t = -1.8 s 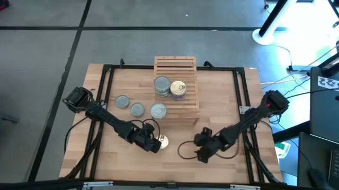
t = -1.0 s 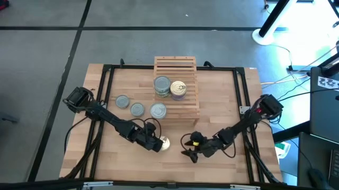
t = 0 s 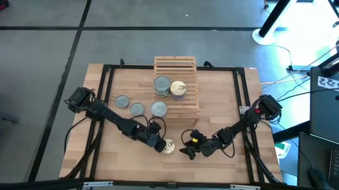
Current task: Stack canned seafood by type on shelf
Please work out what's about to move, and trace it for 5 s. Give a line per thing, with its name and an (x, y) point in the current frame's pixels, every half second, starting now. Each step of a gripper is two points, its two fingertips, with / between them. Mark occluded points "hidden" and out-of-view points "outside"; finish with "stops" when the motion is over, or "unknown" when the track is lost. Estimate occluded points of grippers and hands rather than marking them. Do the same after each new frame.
gold pull-tab can: (168, 146) (171, 146) (173, 146) (175, 146) (175, 148) (176, 149) (176, 140) (178, 121) (178, 116) (181, 117) (184, 118)
robot's left gripper: (163, 141)/(163, 141) (167, 140)/(167, 140) (169, 141)/(169, 141) (171, 141)/(171, 141) (171, 142)/(171, 142) (168, 148)/(169, 151) (165, 149)/(166, 152) (167, 145)/(167, 148) (180, 133)/(180, 137) stops
robot's right gripper: (179, 150)/(184, 145) (178, 148)/(182, 143) (177, 150)/(181, 145) (177, 150)/(180, 147) (177, 150)/(179, 148) (177, 152)/(179, 150) (177, 143)/(178, 141) (179, 121)/(181, 120) (179, 117)/(180, 116) (181, 118)/(182, 118) (186, 120)/(188, 119)

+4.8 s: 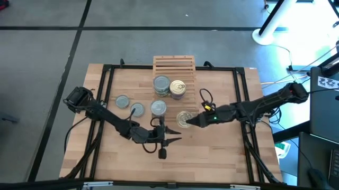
gold pull-tab can: (184, 119) (184, 116) (184, 113) (185, 111) (187, 108) stops
robot's left gripper: (181, 134)/(181, 138) (187, 130)/(187, 134) (190, 123)/(191, 126) (188, 120)/(189, 124) (187, 116)/(188, 119) (187, 115)/(188, 118) (184, 122)/(186, 126) (167, 128)/(167, 131) (155, 132)/(156, 138) (133, 128)/(136, 135) (125, 132)/(127, 138)
robot's right gripper: (185, 121)/(187, 120) (185, 114)/(188, 114) (185, 114)/(188, 114) (185, 114)/(188, 114) (185, 117)/(189, 116) (186, 122)/(189, 121) (186, 124)/(188, 123) (188, 128)/(188, 125) (192, 139)/(192, 134) (195, 145)/(194, 138) (196, 143)/(197, 135)

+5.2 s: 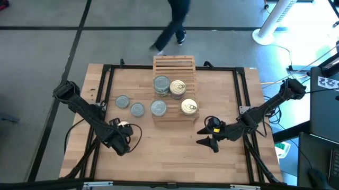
gold pull-tab can with blue label: (124, 128) (124, 128) (124, 128) (124, 128) (125, 128) (125, 129) (126, 131) (126, 134) stops
robot's left gripper: (124, 133)/(125, 139) (124, 132)/(126, 137) (125, 133)/(126, 137) (126, 133)/(127, 138) (128, 133)/(129, 137) (127, 133)/(128, 138) (129, 136)/(130, 141) (133, 141)/(134, 146) (134, 142)/(134, 147) (134, 142)/(134, 147) (133, 142)/(134, 144)
robot's right gripper: (196, 142)/(197, 134) (196, 142)/(197, 133) (196, 142)/(197, 133) (196, 141)/(197, 133) (196, 141)/(197, 132) (196, 141)/(197, 132) (196, 141)/(197, 132) (196, 141)/(197, 132) (196, 141)/(197, 132) (194, 137)/(196, 129) (185, 147)/(186, 136)

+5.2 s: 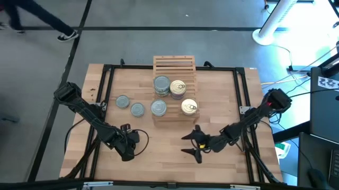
gold pull-tab can with blue label: (128, 135) (128, 135) (129, 135) (131, 135) (131, 133) (131, 131) (132, 131) (138, 135) (144, 140) (148, 140) (150, 140)
robot's left gripper: (133, 142)/(134, 144) (134, 142)/(134, 146) (134, 142)/(134, 144) (134, 140)/(134, 144) (132, 136)/(132, 138) (131, 135)/(131, 136) (133, 137)/(133, 137) (138, 142)/(138, 142) (143, 146)/(143, 146) (148, 145)/(148, 145) (150, 145)/(150, 145)
robot's right gripper: (181, 150)/(181, 139) (175, 153)/(175, 141) (166, 155)/(166, 143) (158, 153)/(157, 143) (150, 148)/(149, 139) (150, 147)/(149, 138) (150, 148)/(149, 138) (153, 148)/(151, 139) (154, 147)/(151, 139) (154, 147)/(151, 140) (157, 145)/(153, 138)

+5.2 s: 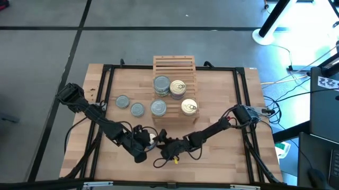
gold pull-tab can with blue label: (151, 141) (153, 143) (154, 145) (160, 148) (174, 139) (186, 123) (190, 113) (189, 108) (190, 106) stops
robot's left gripper: (150, 145)/(150, 145) (152, 146)/(152, 146) (151, 146)/(151, 150) (146, 153)/(146, 157) (151, 153)/(151, 157) (163, 152)/(162, 157) (176, 135)/(175, 141) (186, 118)/(186, 123) (188, 113)/(188, 118) (188, 112)/(188, 117) (187, 109)/(188, 114)
robot's right gripper: (156, 145)/(153, 138) (156, 145)/(153, 139) (158, 148)/(156, 143) (164, 151)/(163, 146) (176, 142)/(177, 139) (190, 125)/(192, 122) (192, 115)/(193, 111) (192, 111)/(193, 107) (192, 109)/(192, 105) (191, 113)/(191, 107) (191, 113)/(191, 107)

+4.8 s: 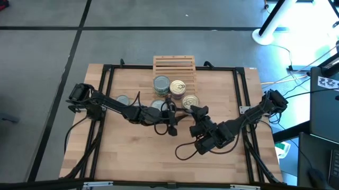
robot's left gripper: (187, 110)/(188, 115) (187, 110)/(188, 115) (187, 110)/(188, 115) (186, 112)/(187, 118) (173, 116)/(173, 121) (142, 109)/(142, 114) (134, 112)/(135, 117) (136, 118)/(136, 122) (135, 115)/(136, 119) stops
robot's right gripper: (191, 113)/(191, 106) (192, 114)/(191, 108) (190, 120)/(190, 113) (196, 123)/(197, 114) (209, 118)/(212, 108) (210, 130)/(212, 119) (202, 143)/(204, 131) (191, 148)/(192, 137) (183, 144)/(184, 134) (178, 143)/(179, 133) (178, 144)/(179, 133)

